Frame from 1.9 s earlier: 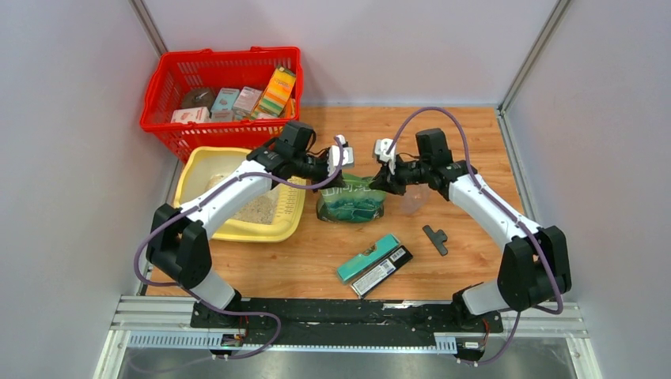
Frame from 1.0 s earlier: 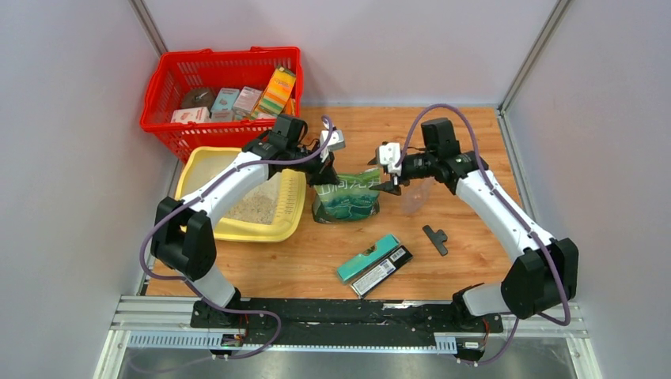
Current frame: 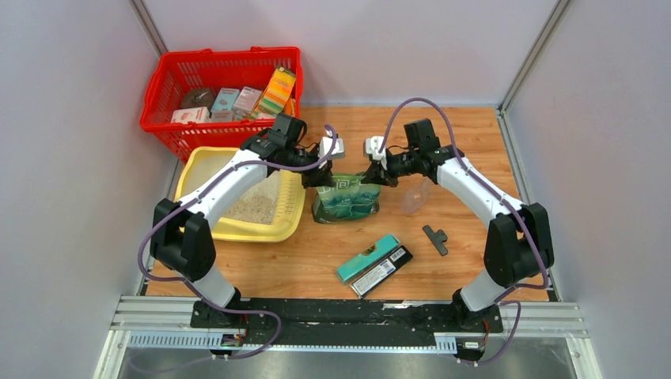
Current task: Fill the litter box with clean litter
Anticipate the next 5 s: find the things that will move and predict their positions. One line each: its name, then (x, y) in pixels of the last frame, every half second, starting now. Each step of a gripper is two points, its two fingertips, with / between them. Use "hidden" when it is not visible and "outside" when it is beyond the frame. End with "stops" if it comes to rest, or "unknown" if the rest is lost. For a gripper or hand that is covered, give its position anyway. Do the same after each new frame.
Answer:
green litter bag: (347, 198) (352, 198) (365, 196) stops
black bag clip: (436, 240) (436, 240) (436, 240) (436, 240) (436, 240) (436, 240) (436, 240) (436, 240) (448, 208) (410, 171) (407, 168)
robot's left gripper: (334, 184)/(334, 185) (338, 182)/(338, 182) (355, 170)/(356, 178) (376, 180)/(376, 180) stops
robot's right gripper: (363, 180)/(363, 180) (370, 179)/(370, 179) (382, 177)/(382, 177) (385, 179)/(386, 179) (426, 187)/(429, 181) (439, 236)/(445, 231) (441, 234)/(446, 232) (442, 237)/(445, 237) (454, 209)/(454, 209) (419, 172)/(419, 172) (416, 169)/(416, 169)

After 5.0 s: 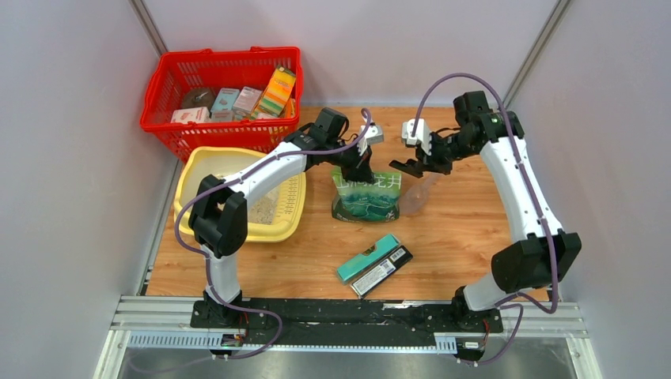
black bag clip: (407, 168) (407, 191) (403, 192) (400, 186) stops
robot's right gripper: (417, 170)/(417, 170) (415, 197)/(415, 197) (413, 192)/(413, 192) (406, 187)/(406, 187) (408, 187)/(408, 187) (406, 184)/(406, 184) (405, 183)/(405, 183) (402, 183)/(409, 171) (409, 180)/(417, 172) (406, 185)/(411, 180) (403, 184)/(406, 180)

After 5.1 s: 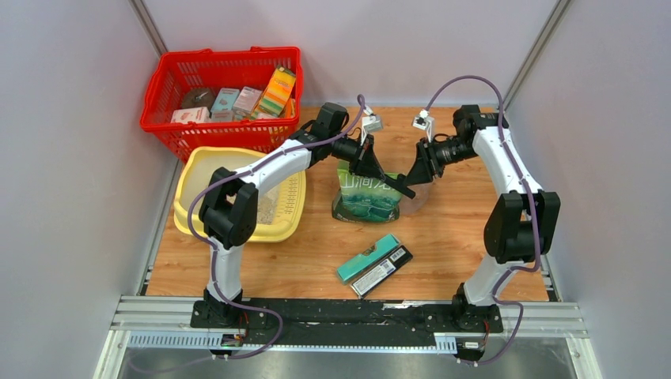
black bag clip: (399, 185) (398, 186) (410, 171) (416, 166) (415, 175) (411, 178) (401, 179) (390, 181) (387, 184) stops
robot's left gripper: (386, 179)/(386, 179) (385, 176)/(385, 180) (383, 177)/(384, 179) (383, 179)/(383, 179) (383, 178)/(383, 178) (383, 178)/(384, 180) (361, 178)/(362, 181) (359, 181)/(359, 181) stops
robot's right gripper: (403, 184)/(405, 181) (406, 181)/(406, 181) (424, 158)/(424, 157) (422, 166)/(422, 165) (422, 172)/(422, 171) (417, 177)/(417, 176) (406, 176)/(406, 175) (394, 178)/(394, 177) (390, 180)/(390, 179) (389, 183)/(389, 183) (390, 189)/(390, 184)

